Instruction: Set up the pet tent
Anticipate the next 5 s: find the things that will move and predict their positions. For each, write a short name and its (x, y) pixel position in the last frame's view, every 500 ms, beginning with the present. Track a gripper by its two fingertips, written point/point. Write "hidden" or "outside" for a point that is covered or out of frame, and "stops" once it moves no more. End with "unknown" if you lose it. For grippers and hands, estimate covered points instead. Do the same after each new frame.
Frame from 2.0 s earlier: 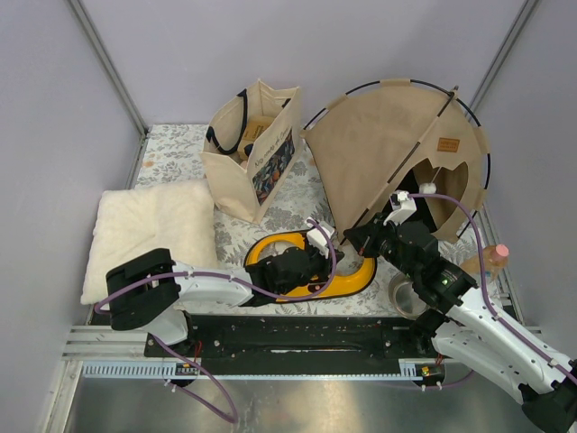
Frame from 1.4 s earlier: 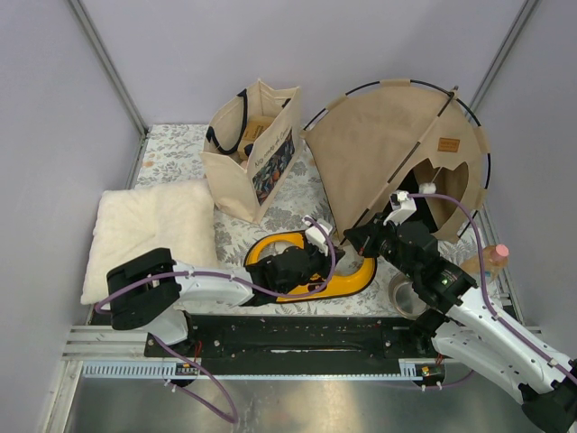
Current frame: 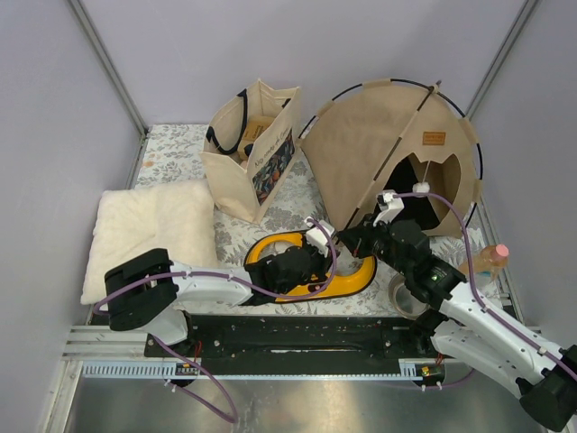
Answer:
white fluffy cushion: (151, 239) (151, 239) (151, 239) (151, 239) (151, 239) (151, 239) (151, 239) (151, 239) (151, 238) (157, 236) (203, 234)
robot's left gripper: (338, 251)/(338, 251) (338, 249)/(338, 249) (337, 250)/(337, 250) (332, 246)/(338, 251) (296, 230)/(320, 239) (263, 236)/(295, 241) (227, 236)/(259, 233) (184, 234)/(213, 228) (162, 241)/(192, 235) (151, 247)/(178, 241) (152, 240)/(182, 233)
robot's right gripper: (339, 233)/(339, 233) (343, 232)/(343, 232) (341, 232)/(341, 232) (336, 236)/(336, 236) (334, 225)/(334, 225) (315, 208)/(331, 209) (318, 208)/(342, 207) (251, 237)/(276, 231) (190, 238)/(216, 234) (200, 240)/(200, 240) (225, 210)/(225, 210)

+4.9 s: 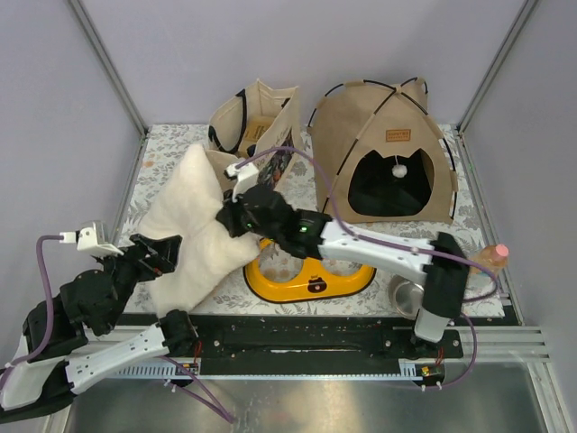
white fluffy cushion: (194, 233) (266, 242) (305, 263) (308, 269) (310, 269) (305, 271) (338, 258) (382, 247) (376, 230) (371, 222) (371, 218)
robot's left gripper: (150, 242)/(179, 235) (180, 235)/(209, 231) (236, 268)/(263, 264) (258, 276)/(279, 271) (262, 263)/(263, 262) (267, 265)/(268, 265) (325, 248)/(326, 248) (377, 236)/(378, 237) (369, 213)/(370, 213) (364, 209)/(364, 209) (361, 208)/(362, 208)
robot's right gripper: (219, 215)/(219, 215) (292, 219)/(292, 219) (359, 258)/(359, 258) (359, 263)/(360, 262) (348, 259)/(378, 257) (345, 268)/(350, 267) (360, 255)/(360, 255) (402, 251)/(402, 251) (387, 228)/(387, 228) (386, 213)/(386, 213) (381, 203)/(386, 203)

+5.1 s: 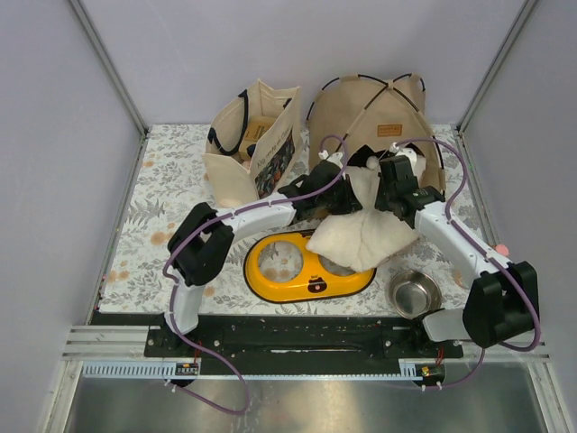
white fluffy cushion: (371, 217) (374, 218) (378, 219) (377, 220) (376, 217) (377, 201) (376, 191) (374, 189) (373, 188) (376, 184) (380, 176)
robot's left gripper: (361, 209)/(361, 208) (352, 206)/(376, 204) (340, 207)/(367, 208) (327, 219)/(355, 223) (337, 239)/(346, 240) (358, 209)/(359, 209) (352, 188)/(352, 188) (332, 187)/(360, 192) (323, 182)/(353, 182) (330, 201)/(356, 195) (350, 183)/(351, 183)
robot's right gripper: (380, 202)/(385, 202) (381, 194)/(408, 199) (399, 207)/(432, 216) (411, 227)/(445, 239) (412, 240)/(412, 240) (398, 198)/(398, 198) (402, 182)/(402, 182) (396, 173)/(422, 186) (402, 187)/(430, 201) (396, 198)/(415, 209) (397, 187)/(397, 187)

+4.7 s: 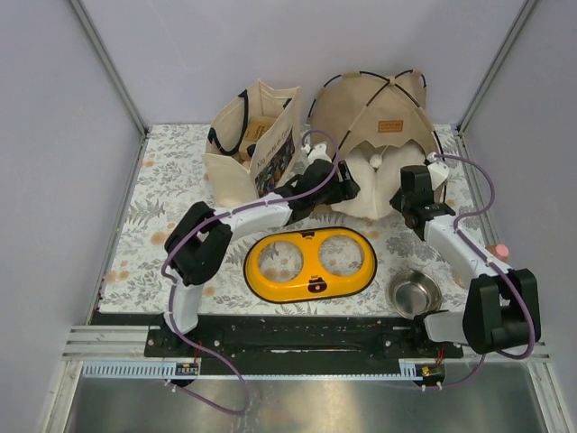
robot's left gripper: (338, 192)/(358, 188) (349, 177)/(349, 177) (346, 162)/(361, 165) (341, 171)/(364, 174) (312, 183)/(337, 185) (288, 202)/(314, 203) (275, 204)/(305, 205) (245, 231)/(274, 231) (310, 260)/(334, 267) (384, 281)/(401, 284) (388, 287)/(407, 289)
robot's right gripper: (400, 198)/(401, 199) (395, 175)/(395, 175) (387, 164)/(393, 168) (395, 170)/(407, 181) (367, 191)/(373, 196) (349, 180)/(354, 184) (353, 173)/(368, 184) (386, 196)/(411, 209) (403, 237)/(426, 250) (442, 235)/(466, 249) (433, 249)/(458, 260)

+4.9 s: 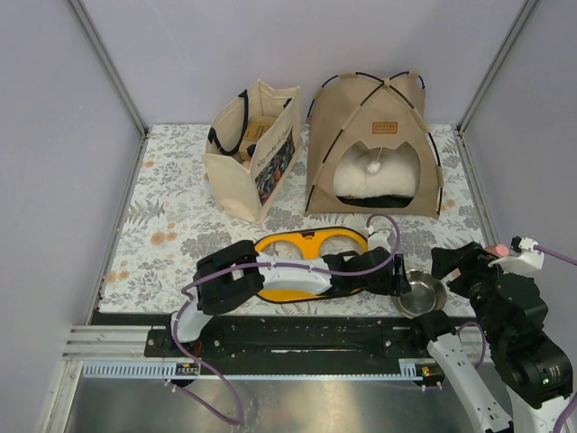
steel pet bowl: (419, 294) (422, 296) (407, 282) (390, 264) (341, 242) (317, 230) stops
steel pet bowl: (419, 294) (422, 296) (407, 282) (390, 264) (341, 242) (317, 230) stops
robot's left gripper: (391, 286)/(409, 288) (380, 290)/(400, 292) (395, 288)/(397, 288) (370, 261)/(371, 261) (318, 230)/(319, 230) (294, 226)/(294, 226) stops
robot's right gripper: (435, 248)/(459, 259) (425, 253)/(449, 262) (421, 253)/(446, 263) (406, 248)/(432, 255) (388, 236)/(407, 241) (349, 238)/(359, 240) (344, 236)/(352, 238) (342, 235)/(352, 237) (346, 232)/(356, 234) stops

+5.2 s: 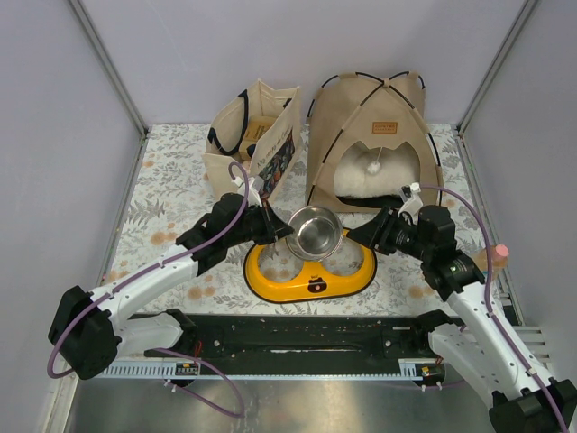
steel pet bowl: (314, 233) (315, 233) (317, 234) (318, 236) (323, 244) (330, 249) (335, 250) (338, 248) (336, 249) (325, 249) (299, 243)
steel pet bowl: (314, 233) (315, 233) (317, 234) (319, 237) (326, 247) (332, 251) (336, 251) (339, 249) stops
robot's left gripper: (293, 230)/(293, 230) (294, 230)/(294, 229) (295, 230)/(295, 230) (297, 233)/(297, 232) (299, 241)/(300, 241) (311, 248)/(312, 248) (309, 244)/(314, 244) (311, 248)/(318, 248) (314, 248)/(316, 248) (306, 249)/(306, 249) (268, 245)/(268, 245)
robot's right gripper: (348, 234)/(355, 236) (347, 234)/(352, 236) (346, 235)/(351, 236) (343, 236)/(347, 238) (341, 248)/(347, 249) (351, 255)/(351, 255) (352, 251)/(352, 251) (359, 247)/(359, 247) (362, 243)/(362, 243) (365, 243)/(365, 243) (361, 249)/(361, 249)

